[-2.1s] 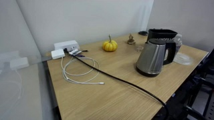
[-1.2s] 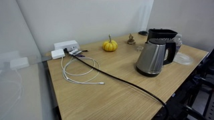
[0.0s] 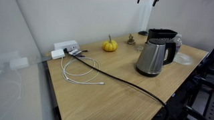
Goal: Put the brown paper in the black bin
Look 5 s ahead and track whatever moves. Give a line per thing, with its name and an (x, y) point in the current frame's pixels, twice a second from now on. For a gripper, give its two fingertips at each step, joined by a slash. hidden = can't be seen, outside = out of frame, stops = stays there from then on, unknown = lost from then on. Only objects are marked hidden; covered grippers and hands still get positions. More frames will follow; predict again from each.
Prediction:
crumpled brown paper: (131, 40) (131, 40) (131, 40) (131, 40) (131, 40) (131, 40) (131, 39) (131, 39) (131, 38) (131, 31) (134, 21)
gripper: (152, 6)/(138, 3) (142, 13)/(130, 9) (137, 22)/(129, 18) (133, 28)/(126, 24) (133, 28)/(127, 24) (134, 32)/(129, 27) (133, 38)/(130, 34) (130, 40)/(128, 37) (129, 38)/(129, 38) (130, 31)/(130, 31) (131, 18)/(131, 18)

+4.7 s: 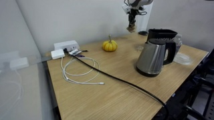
crumpled brown paper: (131, 28) (135, 18) (142, 13) (153, 17) (162, 26) (158, 28) (158, 29) (159, 30) (157, 30) stops
gripper: (130, 26)/(130, 26) (133, 15)/(133, 15) (139, 10)/(139, 10) (151, 14)/(151, 14) (160, 23)/(160, 23) (157, 25)/(157, 25) (156, 28)/(156, 28) (158, 32)/(157, 31) (162, 24)/(159, 19) (164, 18)/(160, 10) (161, 6)/outside

